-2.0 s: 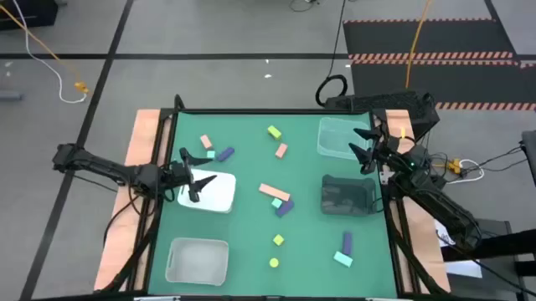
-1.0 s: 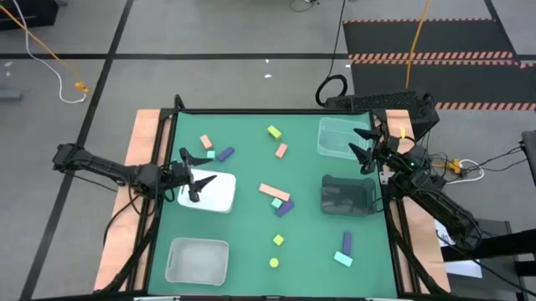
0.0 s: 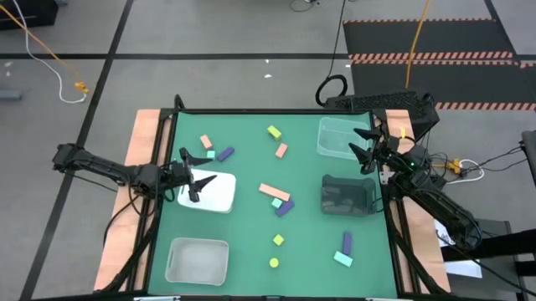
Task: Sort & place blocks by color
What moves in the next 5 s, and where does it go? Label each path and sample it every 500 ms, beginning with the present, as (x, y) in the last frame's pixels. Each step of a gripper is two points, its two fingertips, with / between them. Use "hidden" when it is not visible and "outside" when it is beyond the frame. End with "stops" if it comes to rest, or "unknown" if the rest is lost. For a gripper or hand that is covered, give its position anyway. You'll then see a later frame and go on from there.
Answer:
robot's left gripper: (214, 161)/(217, 176) (214, 161)/(217, 176) (214, 161)/(217, 176) (214, 161)/(217, 177) (213, 160)/(217, 175) (211, 157)/(214, 172) (204, 149)/(205, 162) (202, 138)/(206, 152) (218, 134)/(227, 147) (223, 143)/(233, 152) (217, 142)/(229, 147)

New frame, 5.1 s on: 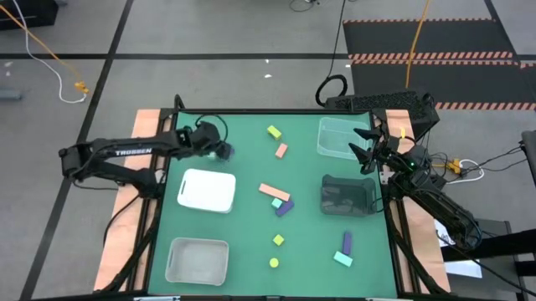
short pink block: hidden (206, 141) (206, 142) (207, 142) hidden hidden hidden (238, 185) hidden (221, 192) (221, 192)
robot's left gripper: (213, 141)/(225, 144) (197, 140)/(209, 139) (201, 143)/(213, 140) (203, 143)/(211, 142) (223, 125)/(228, 125) (266, 135)/(268, 142) (263, 174)/(264, 180) (223, 188)/(226, 193) (215, 185)/(222, 191) (226, 166)/(233, 173) (235, 148)/(242, 155)

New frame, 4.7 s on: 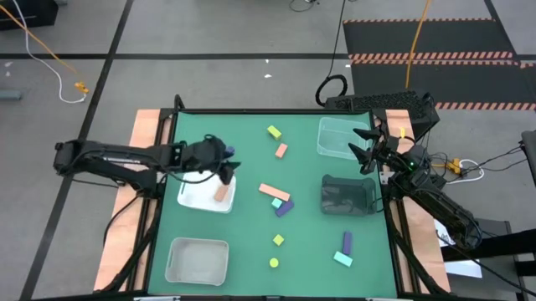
purple block: (225, 154) (225, 154) (225, 154) hidden (255, 138) (264, 162) (266, 192) (242, 239) (220, 249) (202, 258) (204, 260)
robot's left gripper: (235, 154)/(241, 163) (231, 147)/(239, 152) (224, 150)/(232, 156) (225, 150)/(229, 153) (260, 137)/(262, 140) (274, 146)/(274, 151) (272, 196)/(272, 200) (239, 242)/(241, 244) (209, 255)/(213, 256) (202, 254)/(210, 258) (220, 236)/(225, 238)

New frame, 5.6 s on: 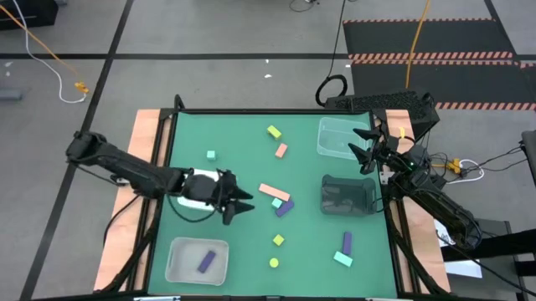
long pink block: (275, 192) (275, 192) (275, 192) (275, 191) (279, 184) (289, 178) (289, 194) (259, 203) (218, 192) (205, 191) (202, 195)
robot's left gripper: (254, 197)/(255, 207) (270, 197)/(270, 209) (271, 186)/(270, 198) (270, 183)/(269, 194) (271, 184)/(271, 190) (286, 174)/(287, 180) (282, 196)/(280, 205) (258, 204)/(259, 211) (207, 193)/(212, 199) (191, 182)/(200, 191) (194, 177)/(204, 186)
robot's right gripper: (349, 143)/(353, 130) (349, 143)/(353, 130) (349, 143)/(353, 130) (349, 143)/(353, 130) (349, 143)/(353, 130) (349, 143)/(353, 130) (348, 143)/(352, 130) (349, 142)/(351, 131) (355, 140)/(353, 131) (351, 140)/(349, 129) (322, 150)/(324, 139)

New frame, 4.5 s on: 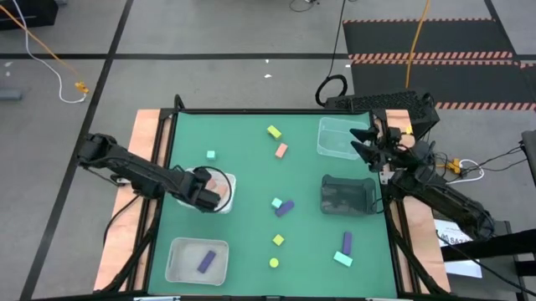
mint green cube: (277, 203) (277, 203) (277, 203) (277, 203) (277, 203) (277, 203) (277, 203) (276, 194) (278, 169) (302, 138) hidden
robot's left gripper: (191, 182)/(200, 191) (194, 177)/(204, 186) (203, 172)/(213, 182) (208, 168)/(217, 178) (208, 168)/(217, 178) (208, 168)/(217, 178) (208, 168)/(217, 178) (208, 168)/(218, 178) (223, 168)/(232, 178) (250, 158)/(259, 170) (255, 156)/(264, 168)
robot's right gripper: (351, 140)/(349, 129) (322, 150)/(324, 139) (303, 176)/(304, 162) (284, 191)/(284, 177) (272, 197)/(277, 184) (272, 205)/(278, 192) (273, 207)/(278, 195) (271, 202)/(273, 197) (272, 170)/(274, 164) (292, 139)/(296, 134) (327, 127)/(332, 124)

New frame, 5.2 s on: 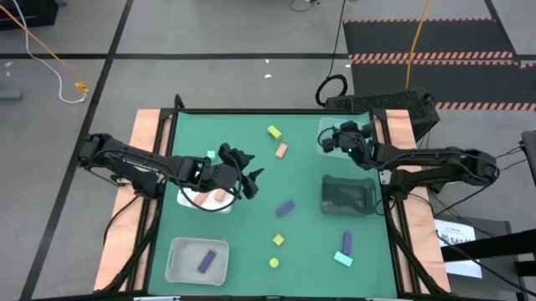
purple block: (286, 208) (286, 208) (286, 208) (286, 208) (286, 208) (285, 198) (284, 185) (283, 172) (283, 161) stops
robot's left gripper: (255, 156)/(264, 168) (255, 156)/(264, 168) (255, 153)/(264, 165) (253, 152)/(262, 164) (247, 160)/(256, 172) (248, 170)/(255, 182) (248, 173)/(255, 186) (250, 171)/(257, 184) (269, 158)/(277, 170) (270, 147)/(279, 157) (277, 156)/(279, 158)
robot's right gripper: (333, 127)/(338, 125) (331, 139)/(340, 136) (310, 142)/(318, 135) (296, 178)/(298, 165) (290, 209)/(286, 196) (285, 217)/(280, 204) (284, 212)/(282, 208) (279, 180)/(279, 175) (282, 160)/(283, 156) stops

